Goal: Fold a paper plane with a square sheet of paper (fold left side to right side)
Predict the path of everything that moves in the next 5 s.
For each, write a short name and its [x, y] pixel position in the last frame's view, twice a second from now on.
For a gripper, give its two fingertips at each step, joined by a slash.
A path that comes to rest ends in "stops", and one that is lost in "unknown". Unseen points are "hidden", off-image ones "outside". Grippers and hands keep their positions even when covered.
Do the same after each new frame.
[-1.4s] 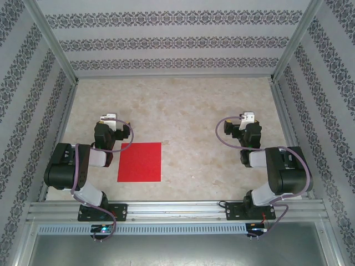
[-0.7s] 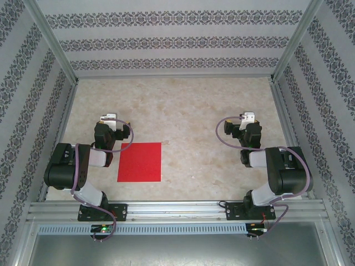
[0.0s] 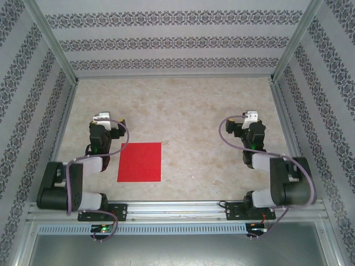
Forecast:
red square paper sheet: [140, 162] [140, 162] [140, 162] [140, 162] [147, 159] [165, 150] [176, 147] stops
robot's left gripper: [100, 121]/[120, 120] [104, 123]/[120, 115] [131, 146]/[145, 141] [139, 164]/[150, 160] [148, 162]/[156, 160] [166, 153]/[173, 151] [179, 150]/[186, 148] [167, 150]/[173, 148] [164, 156]/[169, 155] stops
robot's right gripper: [231, 119]/[250, 119] [234, 120]/[249, 126] [212, 140]/[225, 147] [204, 142]/[219, 148] [208, 138]/[223, 144] [209, 139]/[224, 146] [207, 141]/[224, 147] [193, 133]/[211, 135] [181, 132]/[199, 131] [179, 135]/[197, 133] [176, 138]/[193, 136]

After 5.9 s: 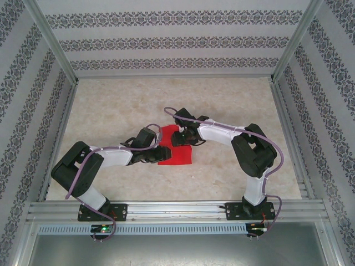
red square paper sheet: [176, 144] [178, 141] [183, 133] [185, 130] [185, 130] [184, 130] [185, 134] [179, 146] [173, 154] stops
robot's left gripper: [165, 157]/[171, 156] [159, 145]/[166, 142] [147, 127]/[154, 125] [161, 120]/[162, 122] [172, 122]/[171, 127] [170, 126]/[171, 128] [169, 131]/[169, 131] [163, 150]/[163, 150] [159, 152]/[159, 152] stops
robot's right gripper: [175, 143]/[185, 142] [177, 147]/[182, 146] [179, 131]/[183, 131] [184, 127]/[186, 127] [183, 131]/[184, 130] [186, 130]/[188, 128] [195, 128]/[204, 127] [200, 137]/[212, 139] [192, 150]/[196, 151] [190, 150]/[190, 150] [188, 152]/[188, 152]

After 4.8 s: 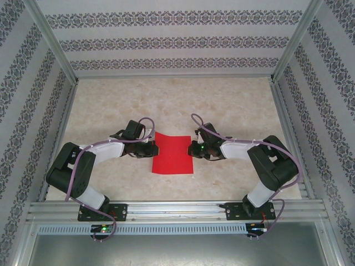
robot's left gripper: [159, 153]/[159, 153] [160, 150]/[165, 149] [170, 147]/[175, 146] [174, 149]/[176, 149] [175, 149]/[175, 149] [175, 149]/[175, 149] [175, 148]/[175, 148] [175, 145]/[175, 145] [164, 145]/[171, 145] [166, 152]/[173, 152] [168, 154]/[175, 153]
robot's right gripper: [189, 153]/[189, 153] [188, 152]/[188, 152] [186, 153]/[186, 153] [185, 153]/[186, 154] [183, 149]/[186, 150] [183, 147]/[190, 149] [177, 146]/[182, 148] [179, 146]/[179, 146] [180, 148]/[181, 148] [181, 149]/[182, 149] [182, 150]/[183, 150]

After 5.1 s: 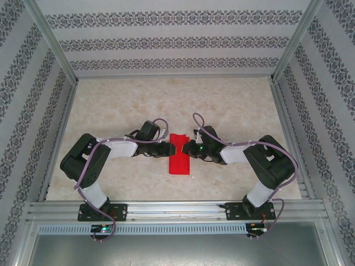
robot's right gripper: [182, 150]/[183, 150] [183, 149]/[186, 150] [196, 145]/[202, 147] [202, 147]/[208, 150] [202, 148]/[208, 151] [202, 149]/[208, 151] [202, 149]/[208, 151] [202, 149]/[208, 151] [195, 153]/[198, 155] [186, 154]/[186, 154] [185, 155]/[185, 155]

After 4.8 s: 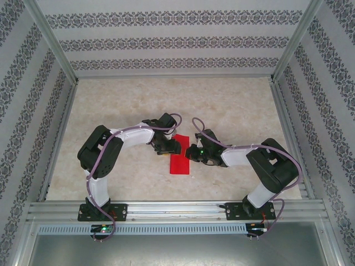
robot's left gripper: [169, 156]/[178, 155] [166, 152]/[176, 152] [174, 148]/[177, 148] [176, 155]/[178, 155] [174, 156]/[175, 156] [168, 155]/[169, 155] [170, 154]/[170, 154] [174, 160]/[175, 160] stops
robot's right gripper: [186, 155]/[186, 155] [185, 155]/[185, 155] [185, 155]/[186, 155] [186, 155]/[186, 155] [186, 155]/[186, 155] [186, 155]/[186, 155] [186, 155]/[186, 155] [186, 155]/[186, 155] [187, 156]/[187, 156] [179, 149]/[179, 149] [178, 150]/[178, 150]

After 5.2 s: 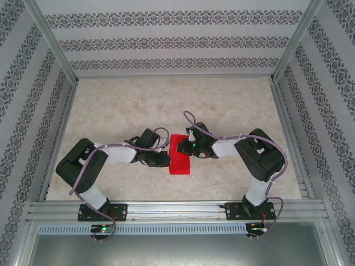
robot's left gripper: [170, 164]/[170, 164] [167, 164]/[167, 164] [173, 161]/[173, 161] [172, 164]/[172, 164] [167, 171]/[168, 171] [167, 173]/[168, 173] [166, 162]/[167, 162] [170, 158]/[170, 158] [172, 160]/[172, 160] stops
robot's right gripper: [178, 150]/[178, 150] [178, 149]/[178, 149] [177, 149]/[177, 149] [177, 149]/[177, 149] [177, 149]/[177, 149] [176, 149]/[176, 149] [176, 149]/[176, 149] [176, 149]/[176, 149] [177, 149]/[177, 149] [178, 150]/[178, 150] [177, 162]/[177, 162]

